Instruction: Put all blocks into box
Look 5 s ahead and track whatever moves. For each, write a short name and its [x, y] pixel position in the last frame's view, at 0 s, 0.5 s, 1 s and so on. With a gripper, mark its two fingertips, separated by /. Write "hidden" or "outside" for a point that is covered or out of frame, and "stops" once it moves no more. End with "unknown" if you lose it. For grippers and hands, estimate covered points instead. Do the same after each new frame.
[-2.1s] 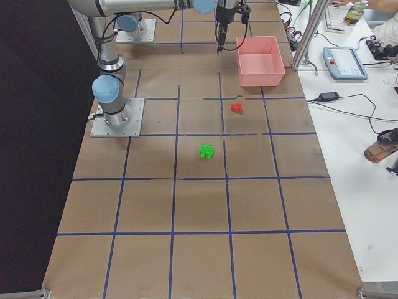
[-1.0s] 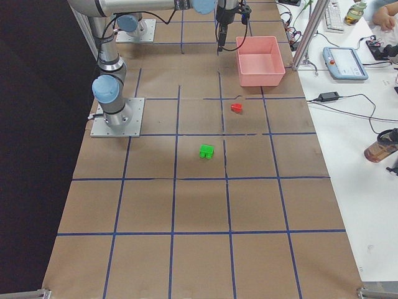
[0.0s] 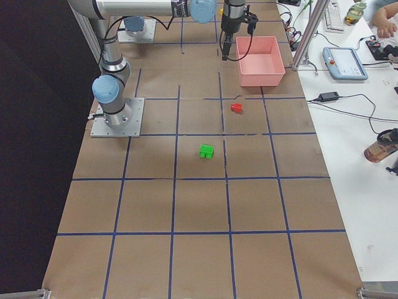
green block: [206, 151] [206, 151] [206, 151] [206, 151] [206, 151] [207, 151] [208, 151] [209, 151] [214, 142] [224, 119] [228, 106]
blue block: hidden hidden hidden [200, 6] [200, 6] hidden hidden hidden hidden [233, 2] hidden
robot's left gripper: outside outside outside outside [204, 0]/[202, 6] [202, 3]/[200, 8] [201, 6]/[201, 7] [205, 3]/[205, 4] [210, 1]/[210, 2] [225, 0]/[225, 1] [243, 11]/[243, 12]
robot's right gripper: [226, 45]/[224, 58] [229, 79]/[224, 93] [220, 108]/[213, 124] [215, 127]/[209, 142] [212, 136]/[208, 152] [210, 141]/[206, 156] [207, 143]/[203, 158] [207, 147]/[204, 157] [214, 146]/[211, 156] [225, 125]/[223, 136] [230, 93]/[229, 103]

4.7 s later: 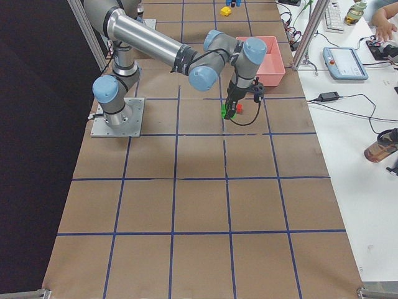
green block: [228, 111] [229, 103] [230, 94] [231, 85] [239, 75] [246, 66] [254, 60] [258, 57] hidden hidden hidden
blue block: [233, 2] hidden hidden hidden [254, 57] stops
robot's left gripper: [231, 3]/[231, 4] [249, 17]/[249, 18] [259, 38]/[259, 40] [256, 36]/[256, 42] [247, 12]/[249, 19] outside/[236, 2] outside outside/[234, 6] [228, 3]/[234, 10] [225, 6]/[231, 13] [224, 8]/[228, 14]
robot's right gripper: [227, 114]/[226, 124] [230, 86]/[230, 96] [230, 82]/[231, 91] [230, 81]/[231, 91] [236, 73]/[236, 82] [253, 56]/[253, 65] [259, 52]/[259, 60] [256, 54]/[256, 64] [257, 49]/[257, 60] [257, 51]/[258, 62] [260, 63]/[262, 74]

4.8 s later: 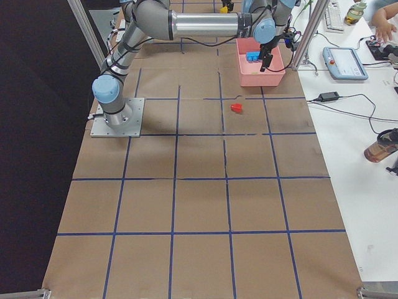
red block: [236, 108] [236, 108] [236, 108] [236, 108] [236, 108] [236, 108] [240, 103] [247, 93] [253, 83] [255, 73] [257, 63]
yellow block: [225, 11] [225, 11] [227, 11] [232, 9] [238, 8] [246, 13] [251, 19] hidden hidden hidden hidden
robot's left gripper: [225, 8]/[229, 14] [223, 9]/[227, 14] [223, 9]/[227, 14] [224, 6]/[227, 11] [231, 6]/[235, 10] [245, 11]/[252, 14] [252, 25]/[260, 26] [250, 34]/[259, 35] [245, 30]/[257, 32] [229, 11]/[238, 17] outside
robot's right gripper: [260, 60]/[262, 72] [254, 68]/[255, 80] [247, 85]/[247, 97] [241, 97]/[240, 109] [239, 103]/[237, 114] [238, 103]/[237, 113] [239, 106]/[238, 110] [247, 99]/[247, 103] [255, 83]/[255, 88] [257, 71]/[257, 76] [259, 54]/[259, 58]

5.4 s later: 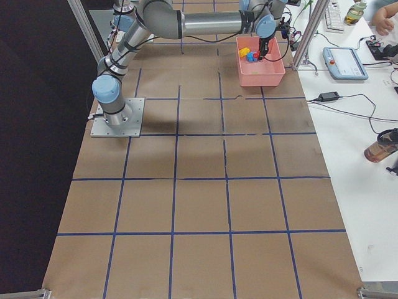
red block: [258, 55] [257, 60] [256, 64] [255, 64] [254, 64] [253, 64] [251, 64] [250, 64] [249, 67] [249, 69] [248, 71]
robot's right gripper: [259, 57]/[260, 62] [257, 58]/[259, 68] [255, 56]/[257, 67] [255, 54]/[260, 65] [254, 55]/[258, 66] [251, 57]/[252, 68] [252, 56]/[251, 67] [251, 57]/[251, 67] [251, 57]/[249, 67] [252, 57]/[249, 67] [255, 55]/[252, 65]

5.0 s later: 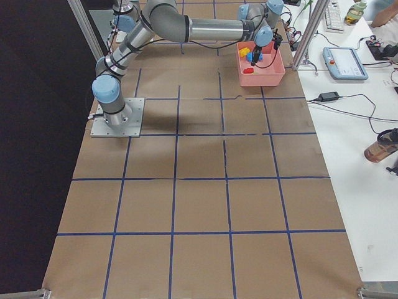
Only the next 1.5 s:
robot's right gripper: [255, 55]/[252, 65] [254, 52]/[254, 64] [232, 51]/[233, 63] [223, 43]/[222, 55]

